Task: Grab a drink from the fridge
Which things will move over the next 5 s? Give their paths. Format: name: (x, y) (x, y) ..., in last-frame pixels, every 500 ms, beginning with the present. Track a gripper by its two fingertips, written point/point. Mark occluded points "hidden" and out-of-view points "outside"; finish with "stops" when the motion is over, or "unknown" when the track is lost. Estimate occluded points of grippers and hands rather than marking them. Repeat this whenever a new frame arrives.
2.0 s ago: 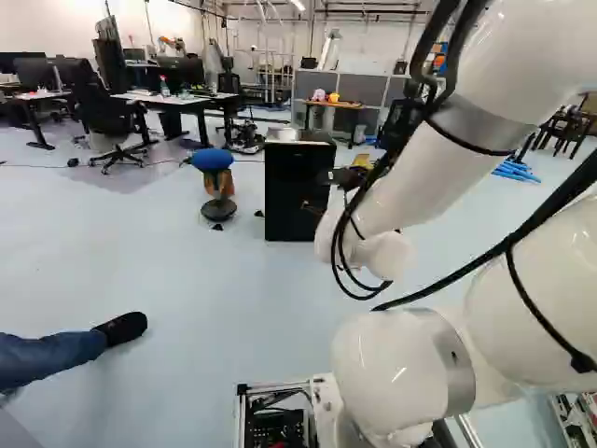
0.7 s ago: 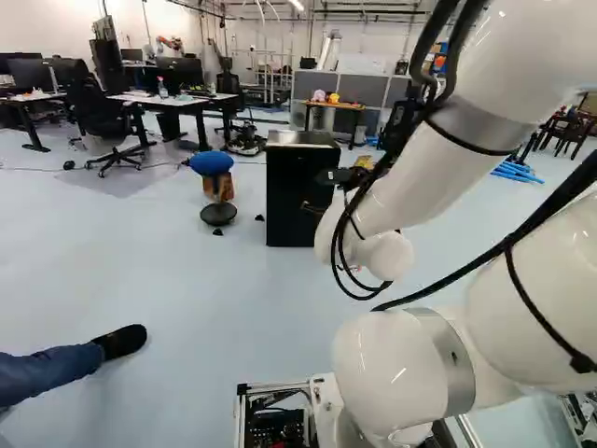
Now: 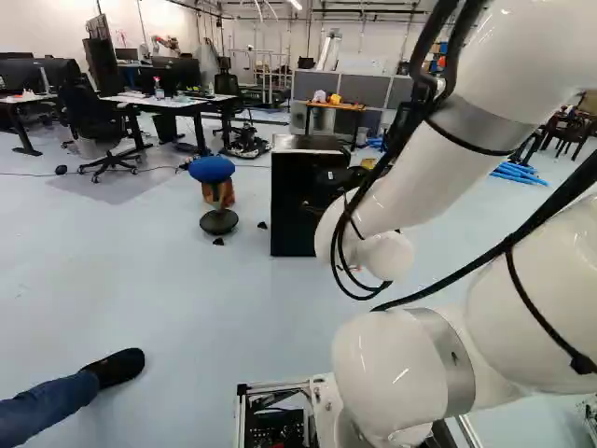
black mini fridge door: (307, 206) (312, 211) (318, 217) (324, 223) (329, 230) (335, 236) (340, 242) (344, 245) stops

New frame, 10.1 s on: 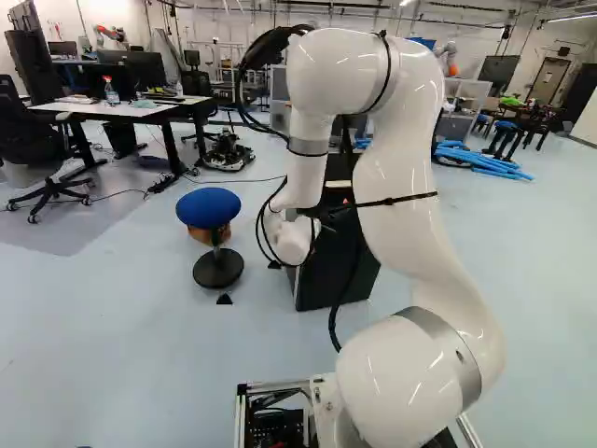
black mini fridge door: (346, 246) (347, 249) (347, 252) (348, 254) (348, 254) (349, 256) (351, 260) (354, 265) (359, 271) (365, 275) (371, 279)
robot's right gripper: (311, 192)/(344, 200) (314, 192)/(347, 202) (316, 194)/(349, 204) (316, 196)/(350, 207) (317, 199)/(352, 209) (321, 201)/(356, 212) (328, 203)/(363, 216) (335, 210)/(371, 223) (345, 215)/(383, 231) (357, 222)/(397, 240) (372, 230)/(413, 251)

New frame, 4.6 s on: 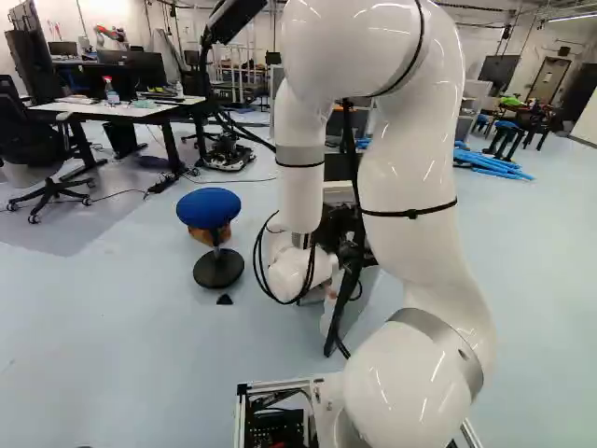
black mini fridge door: (367, 276) (372, 279) (378, 282) (381, 283) (385, 284) (392, 285) (401, 287) (409, 287) (417, 287) (426, 284) (432, 281)
robot's right gripper: (360, 223)/(400, 242) (375, 231)/(416, 254) (386, 238)/(428, 265) (390, 243)/(431, 273) (394, 241)/(431, 273) (404, 239)/(435, 274) (415, 240)/(441, 277) (427, 241)/(446, 279) (441, 242)/(453, 280) (455, 247)/(459, 285) (468, 246)/(467, 283)

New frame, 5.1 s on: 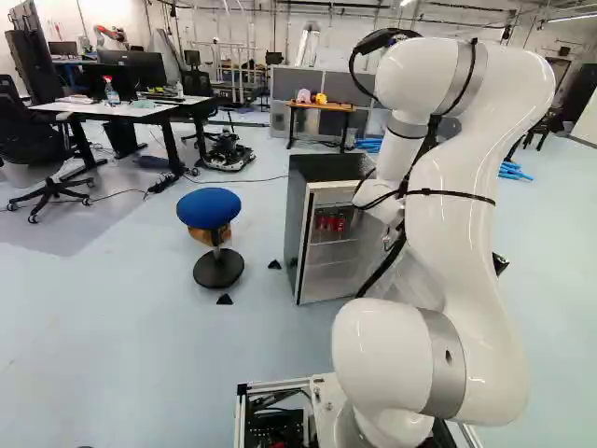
black mini fridge door: (433, 280) (437, 276) (439, 273) (441, 271) stops
robot's right gripper: (471, 246)/(468, 283) (483, 244)/(475, 279) (494, 240)/(483, 274) (500, 232)/(491, 267) (498, 227)/(493, 261) (497, 227)/(496, 262) (487, 217)/(502, 253) (471, 207)/(498, 241) (448, 201)/(483, 229) (420, 200)/(459, 223) (391, 209)/(429, 225)

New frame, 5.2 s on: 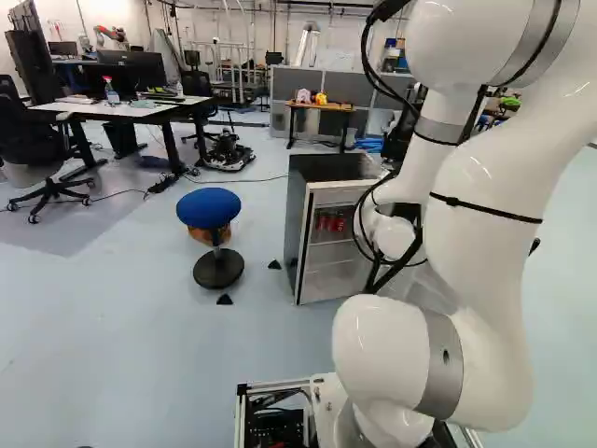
robot's right gripper: (380, 212)/(418, 226) (358, 222)/(393, 230) (343, 230)/(376, 234) (332, 234)/(363, 235) (330, 236)/(360, 236) (330, 233)/(358, 233) (331, 232)/(358, 233) (332, 234)/(358, 234) (332, 230)/(358, 230) (331, 226)/(356, 226) (331, 224)/(356, 223)

